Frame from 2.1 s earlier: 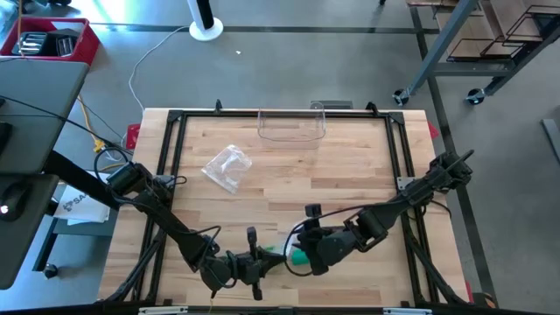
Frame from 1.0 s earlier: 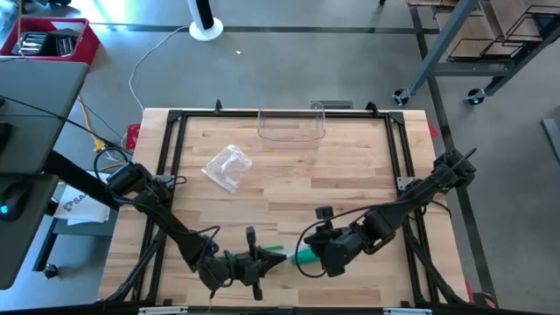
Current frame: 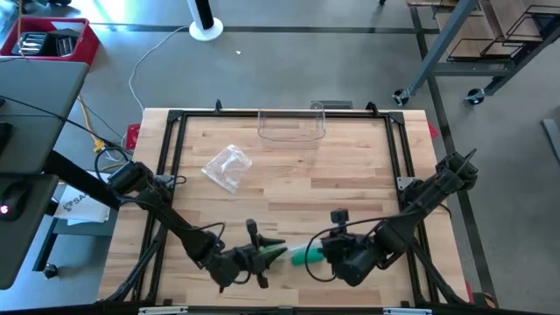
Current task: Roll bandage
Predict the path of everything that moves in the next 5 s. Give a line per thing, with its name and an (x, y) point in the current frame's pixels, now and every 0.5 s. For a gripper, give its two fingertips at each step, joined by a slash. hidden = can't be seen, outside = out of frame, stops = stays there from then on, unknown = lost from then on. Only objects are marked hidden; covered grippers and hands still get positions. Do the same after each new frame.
clear plastic bag: (306, 249) (312, 238) (303, 220) (302, 226) (305, 239) (305, 240) (305, 241) stops
robot's left gripper: (286, 241)/(287, 247) (298, 229)/(300, 243) (300, 224)/(302, 237) (295, 220)/(298, 232) (300, 235)/(301, 248) (305, 240)/(305, 249) (305, 246)/(305, 246) stops
robot's right gripper: (321, 240)/(321, 240) (321, 225)/(321, 225) (322, 224)/(322, 224) (320, 237)/(320, 237) (319, 244)/(319, 244) (315, 242)/(315, 242) (313, 239)/(313, 239) (312, 242)/(313, 233) (297, 247)/(297, 237) stops

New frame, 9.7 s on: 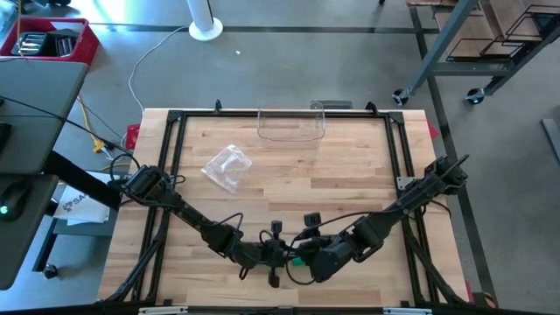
clear plastic bag: (297, 249) (296, 252) (302, 233) (304, 209) (296, 192) (292, 186) (292, 186) (291, 186) stops
robot's left gripper: (304, 253)/(304, 254) (307, 250)/(307, 259) (299, 243)/(300, 252) (292, 223)/(295, 232) (304, 214)/(307, 223) (311, 208)/(313, 216) (309, 206)/(311, 216) (310, 202)/(314, 217) (302, 191)/(310, 210) (302, 188)/(310, 203) (301, 193)/(305, 201)
robot's right gripper: (296, 250)/(294, 238) (302, 245)/(301, 231) (305, 243)/(305, 242) (319, 204)/(319, 204) (306, 199)/(306, 199) (298, 195)/(298, 195) (297, 200)/(297, 200) (297, 199)/(297, 199) stops

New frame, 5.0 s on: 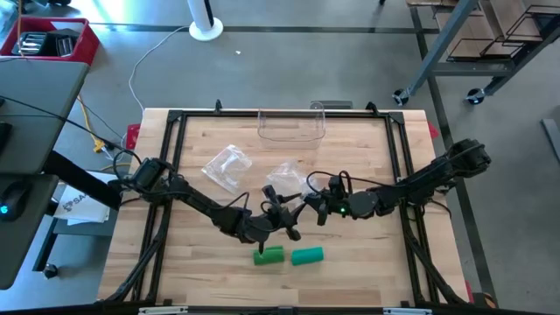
clear plastic bag: (291, 181) (291, 184) (295, 184) (296, 180) (297, 178) (297, 184) (303, 195) (301, 201) (295, 202) (299, 205) (283, 199)
robot's left gripper: (301, 193)/(306, 201) (300, 196)/(302, 200) (306, 205)/(307, 206) (309, 195)/(314, 207) (306, 193)/(308, 197) (303, 201)/(303, 201) (299, 216)/(299, 216) (300, 221)/(300, 221) (299, 224)/(299, 224) (295, 220)/(295, 220) (286, 219)/(286, 219)
robot's right gripper: (299, 196)/(299, 196) (304, 197)/(304, 197) (305, 198)/(305, 198) (304, 195)/(304, 195) (304, 195)/(304, 195) (304, 202)/(306, 200) (308, 236)/(308, 226) (303, 245)/(300, 236) (307, 232)/(304, 223) (303, 239)/(301, 230) (306, 252)/(306, 241)

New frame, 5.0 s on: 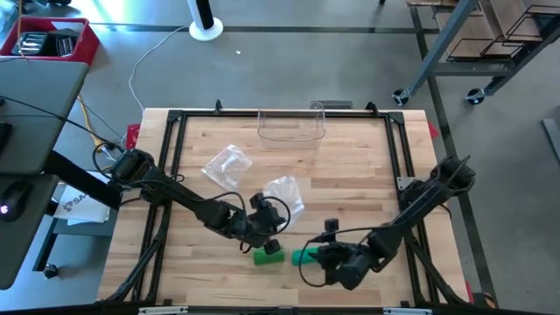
teal bandage roll: (307, 255) (307, 255) (304, 256) (303, 256) (301, 240) (300, 224) (298, 208) (299, 214) (300, 219) (302, 223) (299, 225)
clear plastic bag: (283, 199) (282, 200) (282, 200) (282, 200) (277, 203) (272, 206) (267, 208) (275, 212) (282, 216) (286, 217) (284, 224)
robot's left gripper: (286, 219)/(286, 219) (284, 220)/(284, 220) (284, 220)/(284, 220) (284, 220)/(284, 220) (288, 220)/(288, 220) (292, 219)/(292, 219) (294, 218)/(294, 218) (297, 228)/(297, 228) (296, 230)/(296, 230) (294, 227)/(294, 227) (296, 232)/(296, 233)
robot's right gripper: (306, 252)/(306, 241) (324, 269)/(322, 255) (314, 269)/(311, 252) (311, 259)/(311, 257) (309, 226)/(309, 225) (316, 216)/(317, 215) (305, 216)/(306, 216) (298, 218)/(298, 217) (293, 228)/(293, 220) (302, 242)/(303, 228) (305, 251)/(304, 243)

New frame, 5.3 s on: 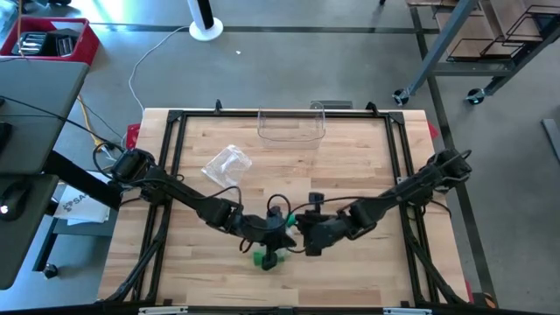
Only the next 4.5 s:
teal bandage roll: (293, 224) (293, 224) (293, 217) (296, 222) (299, 228) (293, 221) (291, 220) (292, 230) (296, 236) (302, 234)
clear plastic bag: (283, 238) (290, 230) (287, 216) (289, 219) (292, 223) (290, 217) (289, 217) (292, 229) (297, 236) (301, 235)
robot's left gripper: (297, 243)/(297, 243) (301, 239)/(301, 239) (302, 239)/(302, 239) (296, 241)/(296, 241) (296, 239)/(296, 239) (299, 239)/(299, 239) (300, 240)/(300, 240) (300, 235)/(301, 237) (299, 237)/(298, 247) (298, 229)/(299, 239)
robot's right gripper: (294, 224)/(294, 221) (294, 243)/(294, 241) (293, 227)/(293, 225) (298, 229)/(298, 227) (304, 254)/(303, 244) (294, 243)/(293, 233) (290, 232)/(290, 225) (292, 242)/(292, 242) (303, 238)/(303, 238) (303, 235)/(303, 235)

